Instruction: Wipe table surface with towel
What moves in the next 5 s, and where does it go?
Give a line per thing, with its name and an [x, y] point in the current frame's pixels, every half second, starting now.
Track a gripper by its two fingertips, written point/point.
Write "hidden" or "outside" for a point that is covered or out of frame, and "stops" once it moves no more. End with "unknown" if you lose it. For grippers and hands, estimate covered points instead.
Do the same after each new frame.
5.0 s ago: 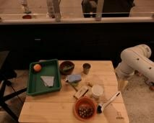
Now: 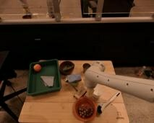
robot's right gripper: [89, 96]/[84, 80] [88, 97]/[83, 82] [88, 94]/[82, 78] [82, 93]/[76, 77] [76, 93]/[68, 77] [73, 92]/[65, 76] [69, 90]/[62, 74] [64, 89]/[57, 73] [61, 88]/[55, 72] [59, 87]/[53, 72] [58, 88]/[51, 73]

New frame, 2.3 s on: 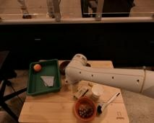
robot's right gripper: [74, 92]/[66, 77] [70, 91]/[63, 75] [66, 89]/[59, 74] [63, 88]/[56, 73] [60, 87]/[53, 72] [58, 88]/[51, 73] [58, 88]/[50, 73] [57, 88]/[49, 73] [57, 88]/[49, 74] [57, 89]/[49, 75] [57, 89]/[49, 76]

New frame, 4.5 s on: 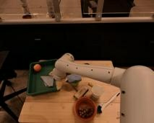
robot's right gripper: [57, 89]/[49, 75] [57, 89]/[49, 76] [57, 89]/[49, 76] [55, 86]/[47, 73] [52, 85]/[44, 72] [51, 85]/[42, 72] [52, 85]/[44, 73] [54, 86]/[46, 74] [55, 86]/[47, 74] [55, 87]/[48, 75] [55, 87]/[48, 75]

